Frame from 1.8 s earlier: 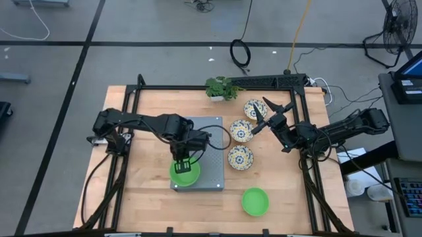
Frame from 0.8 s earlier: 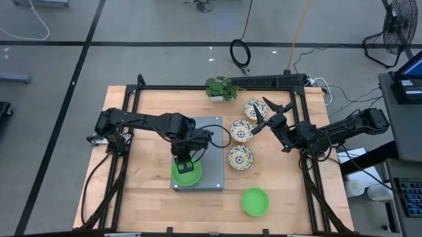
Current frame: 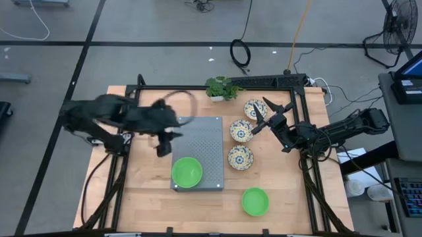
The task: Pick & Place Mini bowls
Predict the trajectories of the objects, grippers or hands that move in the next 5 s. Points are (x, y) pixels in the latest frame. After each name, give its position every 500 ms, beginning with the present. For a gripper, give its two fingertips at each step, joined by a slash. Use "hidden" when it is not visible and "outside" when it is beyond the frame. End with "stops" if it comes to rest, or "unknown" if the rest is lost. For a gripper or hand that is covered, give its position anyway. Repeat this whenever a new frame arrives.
green plastic bowl: (255, 201) (255, 201) (255, 201) (255, 201) (255, 201) (264, 193) (275, 181) (278, 178) (278, 178) (276, 177) (262, 172)
robot's left gripper: (182, 128)/(183, 136) (185, 137)/(186, 145) (173, 130)/(174, 138) (169, 118)/(171, 126) (173, 115)/(176, 122) (177, 125)/(178, 132) (177, 132)/(178, 140) stops
robot's right gripper: (254, 103)/(263, 98) (247, 140)/(252, 130) (250, 182)/(251, 172) (256, 193)/(260, 186) (261, 196)/(265, 189) (269, 192)/(275, 185) (280, 173)/(286, 167) (285, 175)/(291, 169) (283, 175)/(289, 169) (285, 173)/(287, 171) (278, 174)/(278, 174)

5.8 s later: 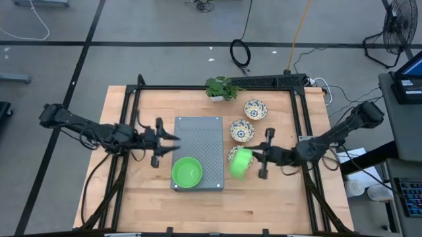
green plastic bowl: (241, 163) (230, 130) (227, 115) (225, 110) (215, 104) (197, 98) (194, 108) (183, 137) (178, 162) (186, 171) (186, 172)
robot's left gripper: (181, 139)/(181, 147) (200, 132)/(202, 140) (214, 121)/(218, 129) (212, 108)/(216, 115) (209, 104)/(209, 104) (195, 96)/(195, 96) (173, 87)/(173, 87) (190, 130)/(190, 130) (183, 148)/(183, 148) (190, 158)/(190, 158) (189, 159)/(189, 159)
robot's right gripper: (243, 147)/(243, 147) (238, 113)/(238, 113) (238, 107)/(238, 107) (238, 108)/(238, 108) (234, 111)/(235, 111) (229, 134)/(240, 123) (238, 131)/(249, 121) stops

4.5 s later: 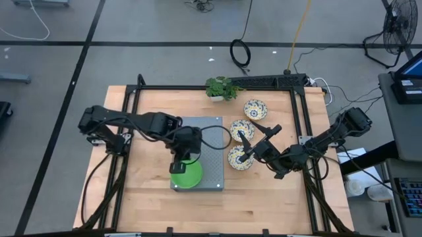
robot's left gripper: (190, 158)/(190, 158) (189, 159)/(189, 159) (189, 157)/(189, 160) (190, 150)/(190, 156) (187, 146)/(187, 146) (187, 154)/(187, 155) (189, 137)/(188, 138) (182, 115)/(182, 118) stops
robot's right gripper: (239, 130)/(250, 120) (239, 130)/(250, 120) (240, 129)/(250, 120) (240, 129)/(250, 120) (240, 129)/(250, 120) (242, 127)/(253, 118) (246, 117)/(257, 110) (223, 125)/(229, 115) (253, 116)/(258, 107) (258, 123)/(261, 114) (256, 120)/(258, 113)

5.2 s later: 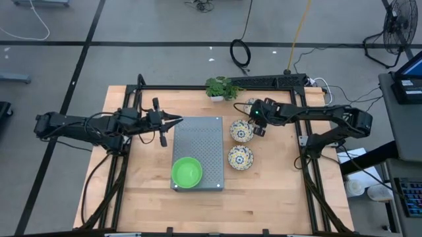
blue and yellow patterned bowl: (256, 109) (258, 108) (255, 107) (235, 106) (215, 108) (204, 121) (209, 129) stops
robot's right gripper: (256, 118)/(257, 115) (256, 119)/(256, 119) (253, 116)/(253, 116) (245, 112)/(245, 112) (215, 121)/(215, 121) (210, 132)/(210, 132) (214, 140)/(214, 140) (214, 143)/(214, 143) (213, 145)/(213, 142) (213, 140)/(213, 135) (227, 140)/(227, 132)

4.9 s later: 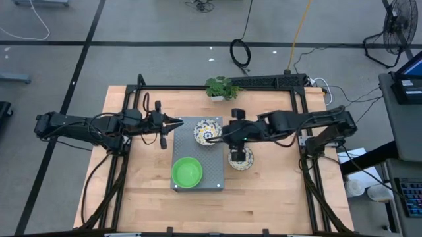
robot's right gripper: (222, 140)/(223, 132) (238, 137)/(239, 130) (246, 140)/(247, 133) (247, 143)/(248, 137) (246, 143)/(247, 136) (245, 142)/(247, 136) (249, 129)/(252, 124) (249, 124)/(253, 120) (249, 130)/(252, 126) (254, 128)/(256, 126) (258, 126)/(261, 124)

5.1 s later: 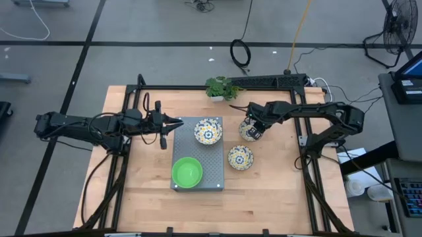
blue and yellow patterned bowl: (251, 130) (251, 132) (248, 125) (236, 114) (213, 114) (206, 118) (209, 127) (210, 130) stops
robot's right gripper: (258, 126)/(261, 124) (259, 125)/(259, 125) (258, 117)/(258, 117) (245, 97)/(245, 97) (219, 99)/(219, 99) (208, 108)/(208, 108) (213, 114)/(213, 114) (214, 119)/(214, 119) (213, 121)/(213, 120) (211, 121)/(212, 118) (208, 117)/(208, 114)

